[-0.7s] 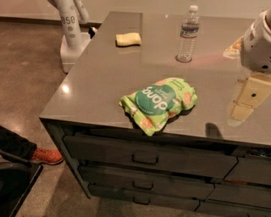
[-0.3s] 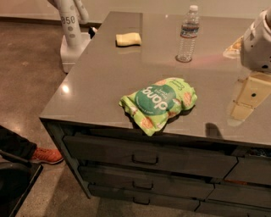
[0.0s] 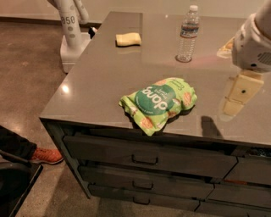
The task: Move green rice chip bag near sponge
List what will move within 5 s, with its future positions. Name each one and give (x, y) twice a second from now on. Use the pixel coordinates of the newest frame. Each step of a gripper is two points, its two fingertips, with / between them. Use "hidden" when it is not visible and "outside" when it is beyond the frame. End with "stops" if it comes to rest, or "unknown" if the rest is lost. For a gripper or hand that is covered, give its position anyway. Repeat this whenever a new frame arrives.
green rice chip bag: (158, 104) (158, 104) (158, 104) (158, 104) (158, 104) (157, 104) (156, 104) (152, 96) (147, 80) (144, 66) (145, 56)
robot gripper with beige fingers: (225, 119)/(218, 55) (209, 115)/(205, 58) (196, 113)/(194, 62) (185, 113)/(185, 66) (174, 113)/(175, 70) (169, 110)/(170, 76) (164, 108)/(165, 82) (158, 97)/(158, 87) (151, 81)/(152, 74) (146, 66)/(147, 61) (144, 56)/(146, 52)

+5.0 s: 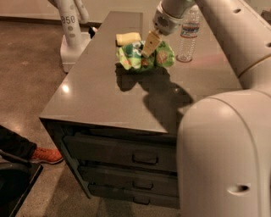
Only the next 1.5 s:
green rice chip bag: (145, 56) (138, 49) (131, 45) (130, 46)
robot gripper with beige fingers: (144, 56)/(146, 52) (136, 49)/(138, 45) (129, 46)/(131, 42) (128, 46)/(130, 42)

